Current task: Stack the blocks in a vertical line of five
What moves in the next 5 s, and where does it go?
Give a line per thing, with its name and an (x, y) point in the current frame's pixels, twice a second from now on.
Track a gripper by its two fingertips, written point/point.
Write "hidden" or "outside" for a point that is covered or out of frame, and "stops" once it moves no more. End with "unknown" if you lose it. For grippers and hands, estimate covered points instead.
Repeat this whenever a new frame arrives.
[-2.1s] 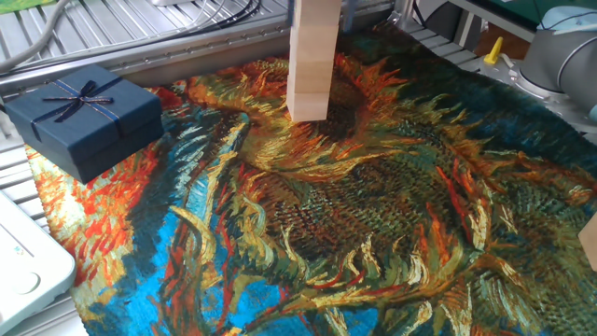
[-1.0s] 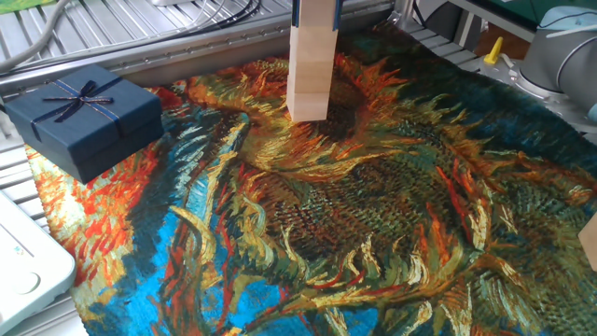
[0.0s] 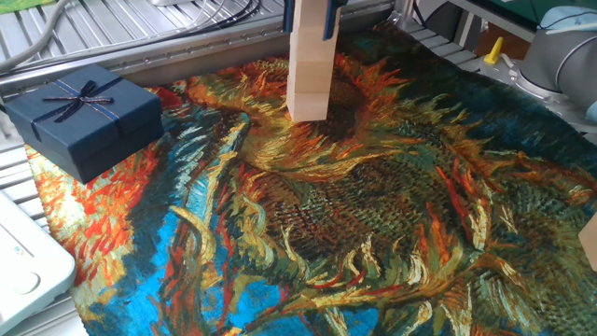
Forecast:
parallel gripper with blue fingers: (287, 32)/(327, 39) (272, 28)/(309, 39) (262, 24)/(298, 38) (274, 58)/(314, 68) (328, 106)/(371, 113) (378, 147)/(422, 154) (381, 172)/(427, 184) (393, 199)/(441, 213) (420, 242)/(472, 255) (447, 285)/(502, 298) (482, 312)/(539, 323)

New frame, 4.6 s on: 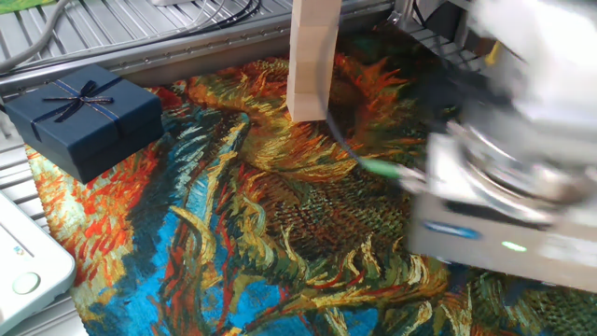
parallel gripper with blue fingers: (452, 293)/(508, 306) (489, 316)/(546, 327) (499, 329)/(556, 334) (498, 329)/(552, 334) (534, 297)/(586, 323) (547, 270)/(595, 296) (548, 259)/(595, 286) (541, 255)/(588, 284) (534, 250)/(576, 281) (556, 242)/(584, 273) (579, 235)/(591, 264)

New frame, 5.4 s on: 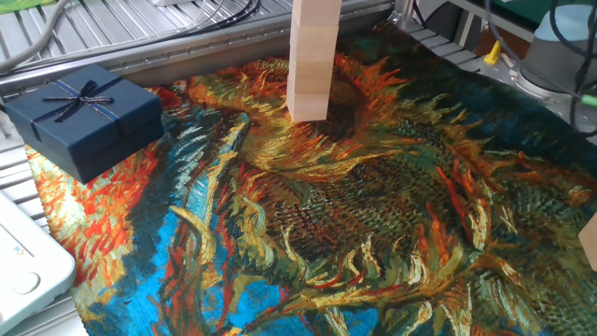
parallel gripper with blue fingers: (595, 229)/(595, 258) (595, 229)/(595, 257) (595, 230)/(595, 257) (595, 235)/(595, 261) (593, 241)/(595, 266) (592, 245)/(595, 268) (589, 244)/(595, 265) (587, 243)/(595, 261) (585, 244)/(595, 259) stops

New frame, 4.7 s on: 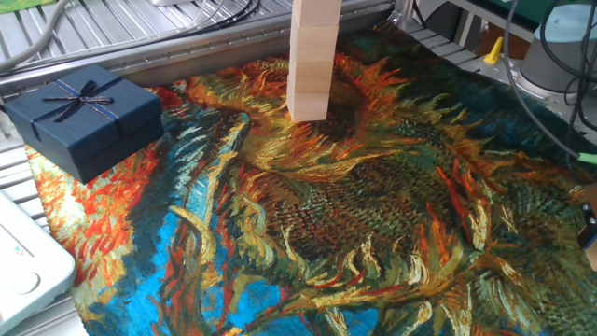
light wooden cube: (595, 242) (595, 242) (595, 242) (595, 242) (595, 242) (595, 241) (595, 239) (595, 233) (594, 218) (566, 189) (545, 175)
parallel gripper with blue fingers: (583, 247)/(595, 260) (583, 247)/(595, 260) (587, 245)/(595, 258) (589, 245)/(595, 258) (590, 245)/(595, 258) (589, 245)/(595, 257) (588, 243)/(595, 255) (590, 236)/(595, 249) (586, 221)/(595, 234) (536, 191)/(586, 204) (508, 175)/(573, 189)

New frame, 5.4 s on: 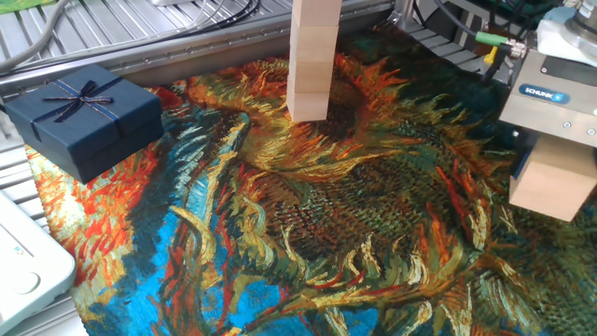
light wooden cube: (553, 178) (550, 172) (546, 169) (542, 166) (539, 164) (537, 162) (554, 155) (543, 73) (501, 36) (460, 0) (472, 0)
parallel gripper with blue fingers: (516, 178)/(581, 192) (511, 172)/(578, 186) (508, 168)/(574, 183) (505, 163)/(570, 180) (503, 161)/(567, 178) (501, 160)/(565, 177) (515, 153)/(584, 169) (500, 72)/(575, 82) outside outside outside

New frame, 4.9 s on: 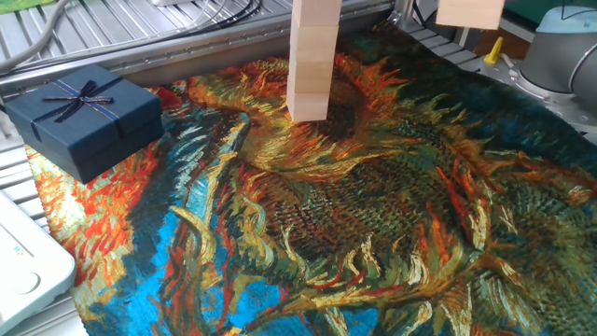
light wooden cube: (471, 0) (478, 0) (445, 0) hidden hidden hidden hidden hidden hidden hidden hidden

